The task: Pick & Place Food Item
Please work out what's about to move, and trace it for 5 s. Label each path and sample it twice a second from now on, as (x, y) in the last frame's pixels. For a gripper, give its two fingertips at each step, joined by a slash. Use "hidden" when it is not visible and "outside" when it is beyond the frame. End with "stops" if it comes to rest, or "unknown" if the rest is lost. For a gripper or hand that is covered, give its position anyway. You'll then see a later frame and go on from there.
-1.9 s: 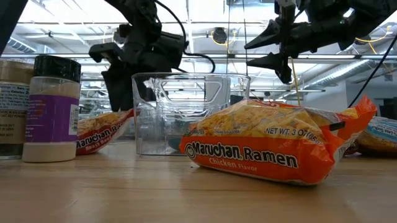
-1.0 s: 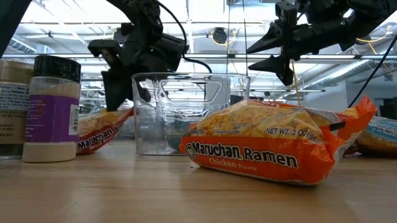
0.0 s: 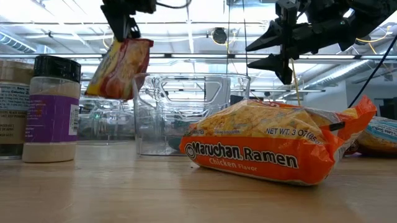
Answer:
red ramen packet: (121, 69) (116, 71) (110, 72) (107, 77) (113, 95) (116, 108) (117, 116) (115, 119) (113, 120) (112, 123) (112, 123)
robot's left gripper: (115, 40)/(115, 39) (108, 34)/(108, 34) (101, 37)/(101, 37) (109, 58)/(109, 58) (114, 77)/(114, 77) (119, 88)/(119, 88) (120, 96)/(120, 96) (119, 99)/(119, 99) (117, 100)/(117, 100) (117, 99)/(117, 100) (118, 91)/(119, 91)

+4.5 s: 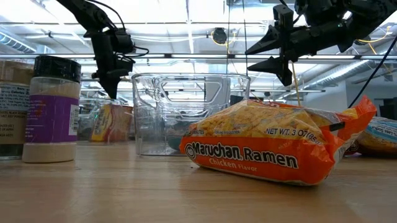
robot's left gripper: (117, 99)/(117, 100) (118, 91)/(119, 91) (127, 28)/(128, 27) outside outside outside outside outside outside outside outside
robot's right gripper: (244, 55)/(247, 68) (244, 55)/(247, 69) (242, 54)/(247, 65) (244, 48)/(248, 60) (242, 40)/(246, 53) (242, 10)/(242, 24) (248, 34)/(253, 41) (257, 81)/(267, 84) (253, 101)/(263, 104) (254, 108)/(254, 108) (248, 80)/(248, 80)

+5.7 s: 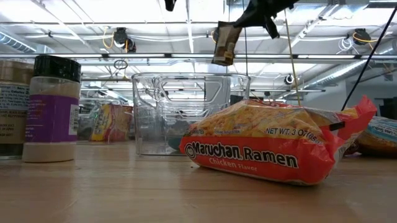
brown snack packet: (226, 43) (218, 41) (210, 38) (210, 37) (211, 37) (210, 38) (201, 42) (183, 49) (169, 61) (161, 82) (161, 92)
robot's left gripper: outside outside (215, 11)/outside (212, 15)/(212, 8) (211, 13)/(211, 12) (208, 14)/(208, 14) (200, 21)/(200, 21) (184, 22)/(184, 22) (167, 45)/(167, 45) (160, 69)/(160, 69) (165, 75)/(165, 75)
robot's right gripper: (234, 27)/(234, 27) (219, 24)/(219, 24) (218, 20)/(218, 20) (216, 15)/(216, 15) (216, 15)/(216, 15) (215, 12)/(215, 12) (214, 3)/(215, 13) (218, 3)/(220, 15) (220, 10)/(223, 21) (224, 24)/(228, 33) (227, 43)/(232, 51)

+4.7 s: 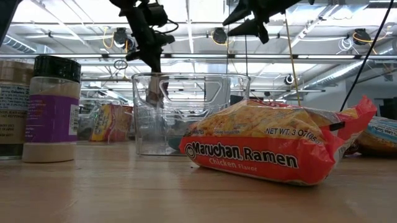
brown snack packet: (157, 90) (163, 93) (165, 90) (158, 101) (158, 111) (157, 119) (153, 121) (152, 122) stops
robot's left gripper: (161, 73)/(161, 73) (167, 77)/(167, 77) (165, 70)/(165, 70) (160, 80)/(160, 80) (158, 90)/(158, 90) (157, 101)/(157, 101) (154, 101)/(154, 101) (153, 104)/(153, 104) (153, 106)/(154, 106) (152, 106)/(156, 105) (158, 99)/(165, 97)
robot's right gripper: (224, 27)/(228, 36) (229, 49)/(233, 57) (228, 51)/(233, 58) (226, 47)/(230, 55) stops

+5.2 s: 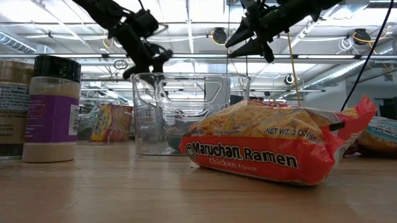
robot's left gripper: (161, 85)/(167, 82) (152, 56)/(155, 49) (93, 42)/(97, 31) (48, 26)/(57, 15) outside outside outside (10, 30)/outside (17, 37)/outside (16, 40)/outside (56, 47)/(27, 20)
robot's right gripper: (226, 47)/(231, 56) (226, 47)/(231, 55) (226, 48)/(231, 55) (228, 48)/(232, 56) (226, 44)/(230, 52) (220, 32)/(224, 42) (213, 10)/(216, 24) (212, 12)/(216, 24) (212, 13)/(216, 25) (213, 14)/(216, 25) (213, 19)/(217, 29)

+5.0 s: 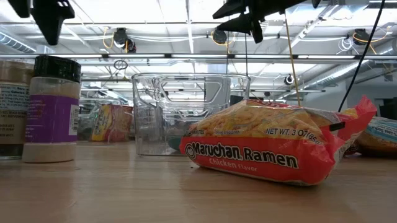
tan-lidded seasoning jar: (8, 110) (8, 110) (8, 110) (8, 110) (8, 107) (8, 101) (7, 94) (48, 71) (113, 51) (161, 25) (164, 22)
robot's left gripper: (53, 47)/(24, 20) (67, 50)/(41, 23) (56, 63)/(25, 36) (50, 82)/(12, 66) (48, 88)/(6, 75) (42, 86)/(12, 77) (33, 79)/(6, 74) (54, 56)/(44, 39) (124, 46)/(124, 29) (161, 18)/(162, 0) (167, 15)/outside
robot's right gripper: (213, 19)/(217, 29) (215, 24)/(219, 33) (215, 24)/(219, 33) (215, 24)/(219, 33) (215, 24)/(219, 33) (215, 24)/(219, 33) (214, 23)/(219, 32) outside/(212, 6) outside outside/(175, 5) (159, 13)/(170, 33)

